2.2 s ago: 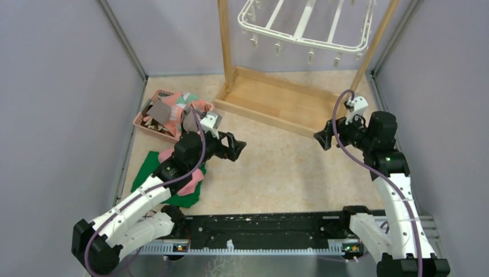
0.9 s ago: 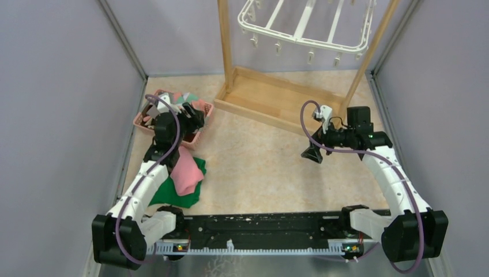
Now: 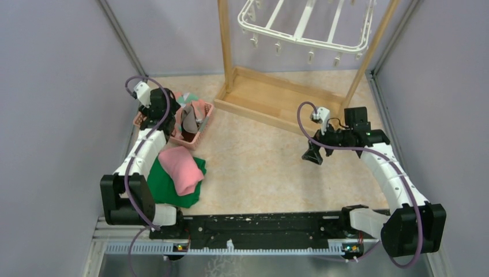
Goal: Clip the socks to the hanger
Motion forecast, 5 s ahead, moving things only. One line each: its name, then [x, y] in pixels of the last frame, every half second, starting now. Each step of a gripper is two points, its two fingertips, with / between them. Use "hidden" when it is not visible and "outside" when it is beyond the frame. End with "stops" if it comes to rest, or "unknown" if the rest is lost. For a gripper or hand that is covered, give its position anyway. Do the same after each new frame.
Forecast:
grey sock with red striped cuff: hidden hidden hidden hidden hidden [249, 119] [286, 159] [275, 159] [286, 155] [288, 160] [288, 161]
robot's left gripper: [160, 114]/[170, 103] [164, 114]/[168, 110] [157, 101]/[157, 101] [142, 71]/[142, 71] [170, 58]/[170, 58] [260, 119]/[260, 119] [279, 138]/[279, 138] [284, 135]/[284, 135] [279, 137]/[280, 143] [259, 157]/[262, 178] [275, 169]/[277, 190]
robot's right gripper: [302, 157]/[311, 141] [301, 159]/[310, 142] [301, 159]/[310, 142] [298, 161]/[307, 144] [296, 165]/[302, 148] [296, 179]/[291, 156] [292, 166]/[288, 142] [281, 160]/[280, 148] [286, 156]/[286, 155] [292, 158]/[292, 157] [292, 158]/[292, 157]

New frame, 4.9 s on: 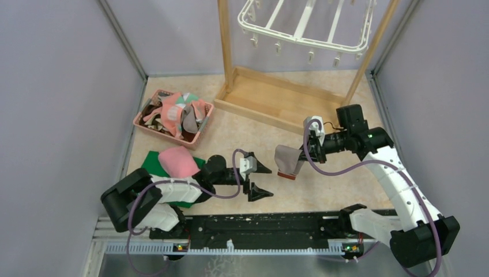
grey sock with red striped cuff: [288, 161] [288, 161] [288, 161] [288, 161] [288, 162] [283, 163] [277, 169] [277, 167] [274, 167] [275, 167] [276, 170]
robot's left gripper: [272, 172]/[273, 193] [282, 166]/[285, 180] [286, 176]/[286, 179] [286, 175]/[287, 179] [288, 172]/[289, 175] [279, 162]/[279, 162] [274, 160]/[274, 160] [274, 162]/[274, 162] [276, 153]/[276, 153] [278, 159]/[278, 159] [279, 161]/[279, 161]
robot's right gripper: [292, 158]/[292, 157] [292, 158]/[292, 157] [292, 158]/[292, 157] [292, 158]/[292, 157] [292, 158]/[292, 157] [293, 160]/[293, 145] [294, 162]/[294, 143] [289, 173]/[284, 152] [281, 164]/[280, 148] [279, 160]/[280, 146] [279, 157]/[278, 155]

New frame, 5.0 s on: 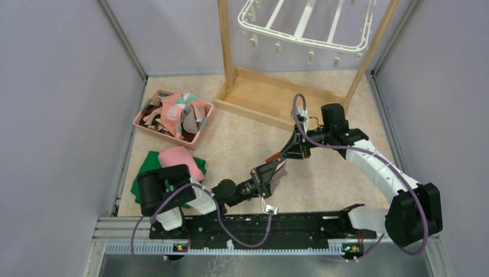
grey sock with red striped cuff: [276, 170] [278, 174] [284, 173] [288, 171] [288, 171] [289, 171] [289, 171] [289, 171] [289, 171] [286, 170] [282, 169]
robot's left gripper: [279, 161]/[279, 161] [270, 163]/[275, 173] [264, 165]/[273, 192] [265, 157]/[270, 171] [275, 160]/[277, 169] [282, 164]/[284, 169] [284, 163]/[285, 167] [285, 163]/[286, 167] [286, 164]/[286, 164] [277, 161]/[277, 161] [275, 148]/[275, 148]
robot's right gripper: [279, 157]/[278, 155] [282, 157]/[282, 156] [290, 157]/[290, 156] [292, 157]/[292, 157] [292, 158]/[292, 157] [292, 158]/[292, 157] [292, 158]/[292, 157] [292, 158]/[292, 157] [292, 158]/[292, 157] [291, 162]/[291, 148] [294, 158]/[293, 142]

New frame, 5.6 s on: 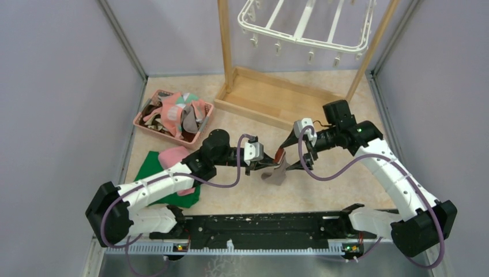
grey sock with red striped cuff: [277, 168] [279, 172] [280, 171] [280, 165] [279, 161] [279, 163] [278, 165] [278, 164] [280, 150] [286, 137] [300, 146]
robot's left gripper: [278, 164]/[278, 164] [278, 165]/[278, 165] [278, 162]/[278, 162] [277, 151]/[277, 151] [269, 148]/[275, 164] [269, 139]/[276, 159] [276, 145]/[280, 156] [279, 152]/[279, 152] [272, 135]/[272, 135] [293, 125]/[293, 125] [308, 134]/[308, 134]
robot's right gripper: [285, 169]/[280, 148] [284, 168]/[279, 146] [282, 164]/[279, 153] [282, 155]/[282, 151] [283, 144]/[283, 143] [282, 150]/[282, 149] [282, 151]/[282, 150] [282, 151]/[282, 150] [286, 139]/[288, 121] [269, 98]/[272, 89] [267, 84]/[273, 77]

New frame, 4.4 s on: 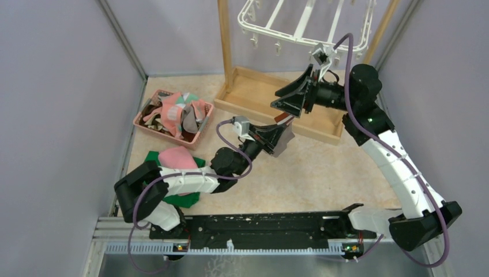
grey sock with red striped cuff: [283, 135] [298, 145] [308, 156] [309, 158] [307, 157] [304, 159] [302, 160] [280, 150] [270, 158] [262, 158] [261, 159]
robot's left gripper: [286, 124]/[286, 124] [306, 133]/[306, 133] [312, 138]/[312, 138] [313, 143]/[313, 143] [309, 141]/[309, 141] [309, 144]/[309, 144] [305, 145]/[305, 145] [282, 136]/[282, 136] [268, 145]/[268, 145] [264, 150]/[264, 150] [264, 150]/[264, 150]
robot's right gripper: [270, 103]/[274, 94] [267, 86]/[272, 79] [267, 82]/[275, 74] [269, 91]/[279, 80] [273, 87]/[284, 76] [274, 93]/[284, 83] [280, 81]/[292, 68] [316, 74]/[337, 61] [338, 78]/[354, 72] [336, 74]/[347, 67] [335, 72]/[348, 61]

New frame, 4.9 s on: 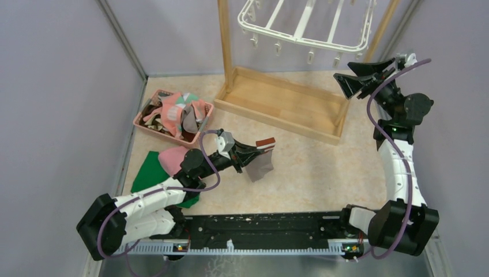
grey sock with red striped cuff: [261, 159] [261, 159] [261, 160] [261, 160] [260, 161] [260, 161] [260, 161] [260, 161] [260, 161] [276, 146] [295, 128]
robot's left gripper: [264, 150]/[264, 150] [264, 149]/[264, 149] [263, 149]/[263, 149] [263, 150]/[263, 150] [263, 150]/[263, 150] [263, 150]/[263, 150] [263, 150]/[263, 150] [264, 150]/[264, 150] [264, 150]/[264, 150] [279, 136]/[279, 136] [302, 114]/[302, 114]
robot's right gripper: [336, 73]/[348, 63] [326, 72]/[339, 59] [327, 68]/[342, 54] [324, 67]/[338, 53] [326, 64]/[338, 52] [327, 62]/[337, 51] [327, 60]/[336, 51] [329, 58]/[336, 51] [332, 54]/[334, 53] [328, 56]/[329, 55] [329, 56]/[330, 55]

